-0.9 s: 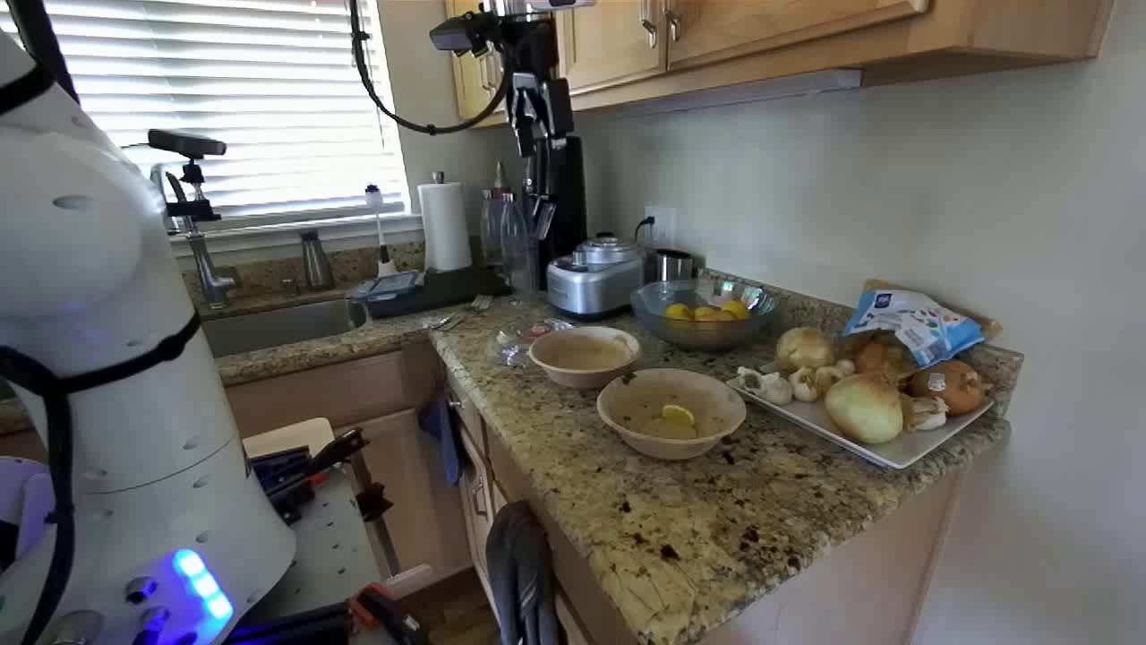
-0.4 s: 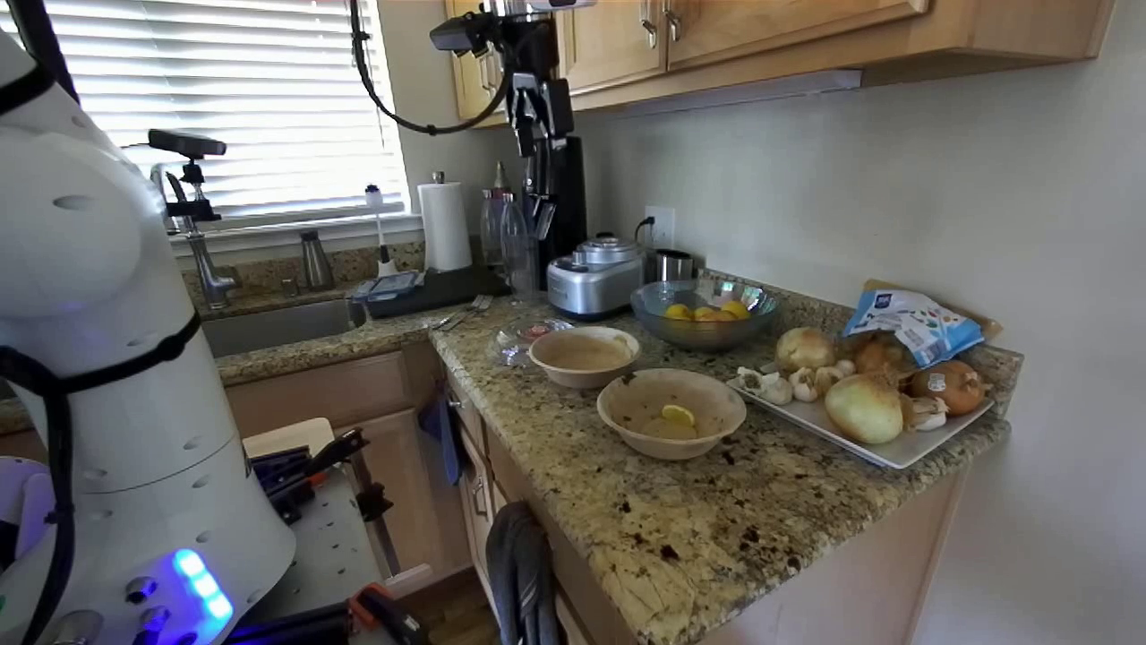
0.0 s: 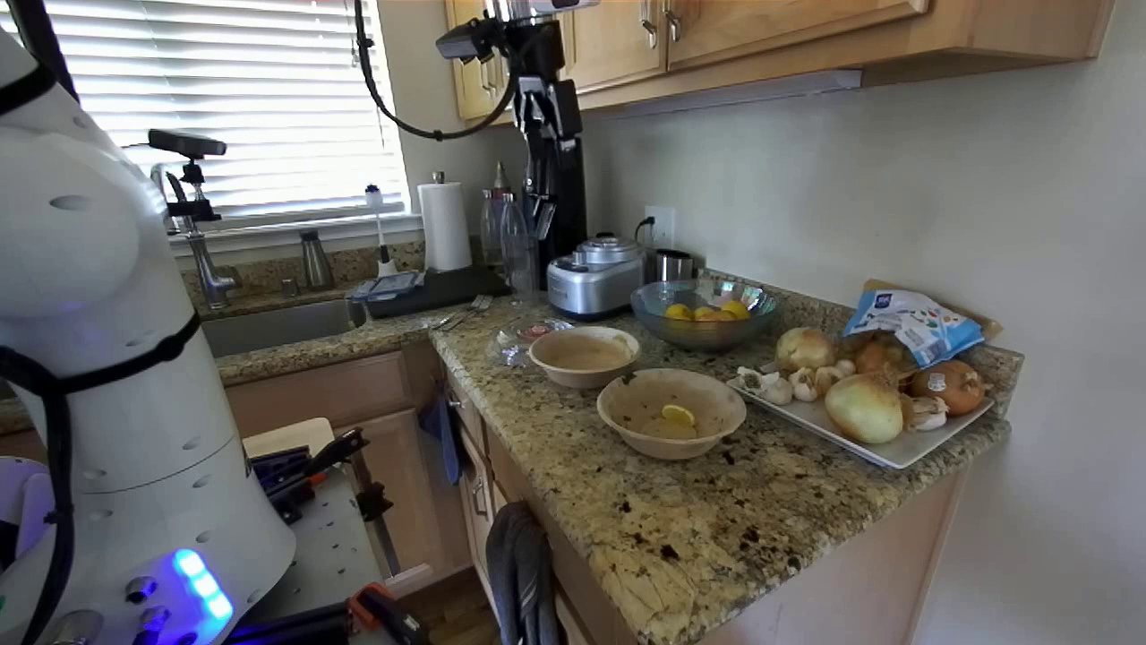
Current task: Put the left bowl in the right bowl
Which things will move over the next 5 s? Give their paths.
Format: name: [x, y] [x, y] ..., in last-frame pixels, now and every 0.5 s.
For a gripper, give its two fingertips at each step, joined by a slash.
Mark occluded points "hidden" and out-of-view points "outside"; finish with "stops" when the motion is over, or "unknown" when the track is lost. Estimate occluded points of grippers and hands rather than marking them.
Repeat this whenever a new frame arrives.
empty beige bowl: [584, 357] [584, 357] [584, 357] [584, 357] [584, 357] [584, 357] [584, 357] [584, 355] [584, 353] [588, 345] [593, 334]
gripper: [569, 168]/[541, 159] [595, 228]/[573, 217] [595, 285]/[579, 271] [593, 288]/[579, 274] [581, 332]/[583, 310] [571, 370]/[580, 342] [572, 373]/[581, 345] [564, 393]/[573, 371] [567, 388]/[569, 381] [573, 373]/[573, 371] [576, 346]/[576, 344]

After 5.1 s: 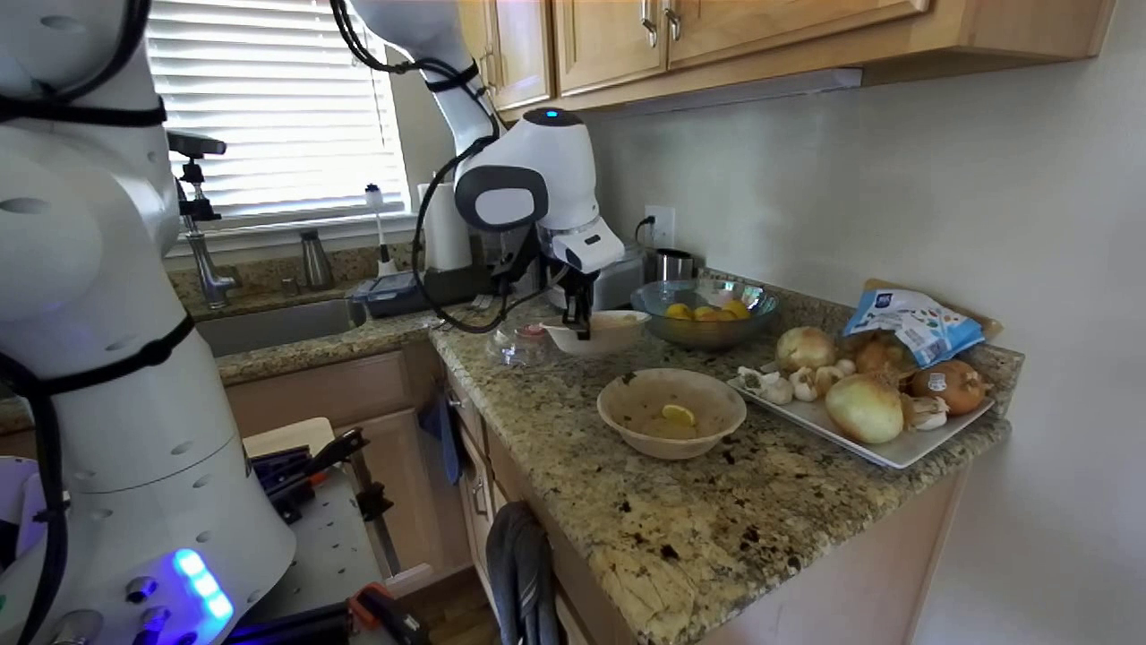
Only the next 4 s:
empty beige bowl: [595, 331] [611, 328] [614, 325] [622, 326] [668, 344] [688, 376] [686, 386] [683, 395] [680, 401]
gripper: [583, 338]/[584, 336] [599, 331]/[600, 328] [598, 331]/[598, 330] [604, 334]/[605, 332] [635, 354]/[636, 353] [648, 388]/[650, 387] [641, 418]/[642, 416] [634, 429]/[645, 412] [617, 430]/[641, 389]

